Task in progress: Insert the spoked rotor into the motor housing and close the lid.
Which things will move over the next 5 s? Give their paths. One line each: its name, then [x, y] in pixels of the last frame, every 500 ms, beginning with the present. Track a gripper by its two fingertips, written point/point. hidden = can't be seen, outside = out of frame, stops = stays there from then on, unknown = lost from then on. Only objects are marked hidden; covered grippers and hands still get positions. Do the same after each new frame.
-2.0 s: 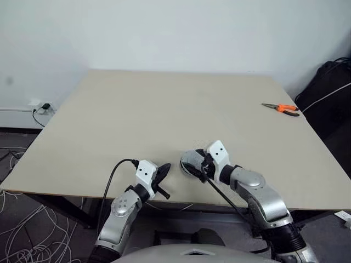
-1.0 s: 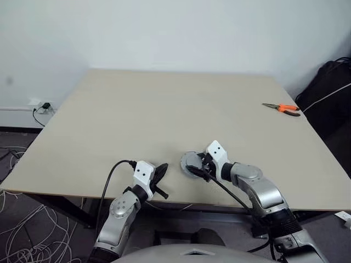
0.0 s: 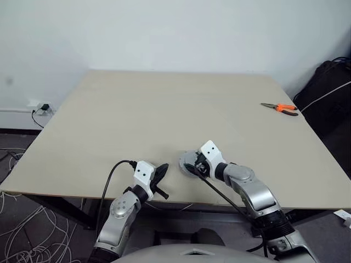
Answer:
left gripper: [167, 163]/[168, 164] [165, 155]/[167, 156] [180, 152]/[181, 154] [182, 150]/[182, 152] [184, 158]/[184, 160] [186, 160]/[186, 162] [186, 162]/[186, 165] [186, 163]/[186, 165] [186, 163]/[186, 165] [185, 163]/[185, 165] [183, 162]/[183, 164]
right gripper: [184, 164]/[197, 153] [184, 164]/[197, 153] [183, 164]/[196, 153] [182, 164]/[195, 153] [183, 164]/[197, 154] [187, 170]/[205, 157] [199, 170]/[217, 161] [198, 167]/[214, 167] [195, 164]/[201, 167] [191, 164]/[194, 168] [188, 165]/[192, 169]

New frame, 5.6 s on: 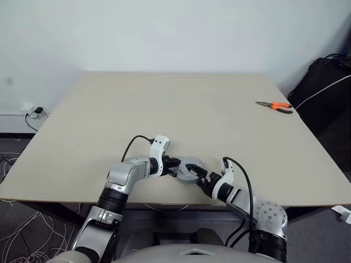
gray round motor lid: [190, 168] [189, 167] [188, 166] [188, 165] [185, 159] [177, 153] [170, 148] [168, 148] [157, 144] [138, 123] [143, 120]
gray round motor housing: [189, 172] [189, 172] [188, 171] [188, 169] [185, 164] [177, 158] [170, 153] [169, 153] [158, 148] [139, 127] [143, 123]
left gripper: [180, 161]/[180, 163] [180, 160]/[180, 162] [177, 159]/[176, 161] [163, 154]/[162, 157] [158, 150]/[157, 155] [164, 147]/[163, 154] [168, 145]/[167, 154] [166, 147]/[165, 155] [155, 141]/[154, 148] [136, 121]/[136, 127] [141, 117]/[141, 123]
right gripper: [185, 165]/[189, 170] [188, 166]/[191, 172] [190, 167]/[193, 173] [190, 165]/[193, 172] [189, 159]/[192, 168] [180, 154]/[184, 162] [174, 149]/[178, 157] [176, 150]/[179, 158] [182, 155]/[189, 159] [192, 165]/[212, 156] [200, 165]/[221, 157]

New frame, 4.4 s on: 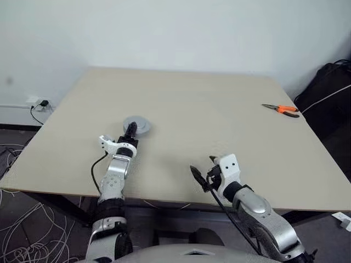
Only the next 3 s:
gray round motor lid: [137, 124] [143, 118] [140, 128] [140, 134] [143, 133] stops
gray round motor housing: [138, 128] [144, 121] [141, 132] [140, 138] stops
left gripper: [134, 122]/[135, 129] [141, 114]/[141, 121] [141, 127]/[140, 131] [140, 147]/[145, 151] [127, 156]/[148, 159] [127, 151]/[149, 156] [129, 150]/[152, 156]
right gripper: [190, 165]/[210, 156] [200, 165]/[221, 156] [201, 167]/[222, 159] [202, 168]/[223, 162] [214, 165]/[238, 163] [224, 168]/[251, 168] [225, 169]/[251, 170]

